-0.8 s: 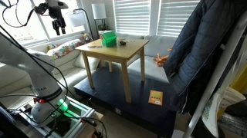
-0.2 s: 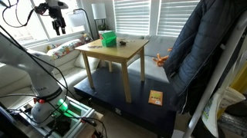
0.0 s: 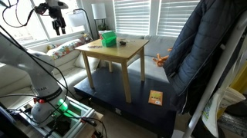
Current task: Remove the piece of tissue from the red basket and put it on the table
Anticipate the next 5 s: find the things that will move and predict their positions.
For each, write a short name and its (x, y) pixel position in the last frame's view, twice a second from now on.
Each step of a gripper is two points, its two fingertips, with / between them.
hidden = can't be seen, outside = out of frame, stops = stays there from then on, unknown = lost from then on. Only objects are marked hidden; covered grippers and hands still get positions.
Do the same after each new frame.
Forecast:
gripper: (65, 34)/(60, 36) (65, 34)/(60, 36) (65, 34)/(60, 36) (70, 31)/(65, 32) (83, 26)/(77, 27) (91, 25)/(85, 28) (92, 25)/(86, 28) (98, 27)/(92, 29) (101, 30)/(96, 31) (102, 31)/(99, 32) (101, 32)/(101, 32)

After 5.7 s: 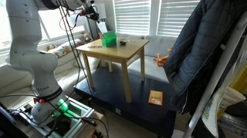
white tissue: (103, 29) (109, 29) (115, 30) (120, 31) (122, 43) (124, 48) (124, 49) stops
gripper: (99, 23)/(99, 23) (103, 14)/(103, 14) (111, 13)/(111, 13) (116, 23)/(116, 23) (119, 37)/(119, 37) (120, 43)/(120, 43) (121, 41)/(121, 40) (116, 34)/(114, 32) (108, 26)/(105, 24) (98, 23)/(93, 21) (98, 23)/(92, 20)

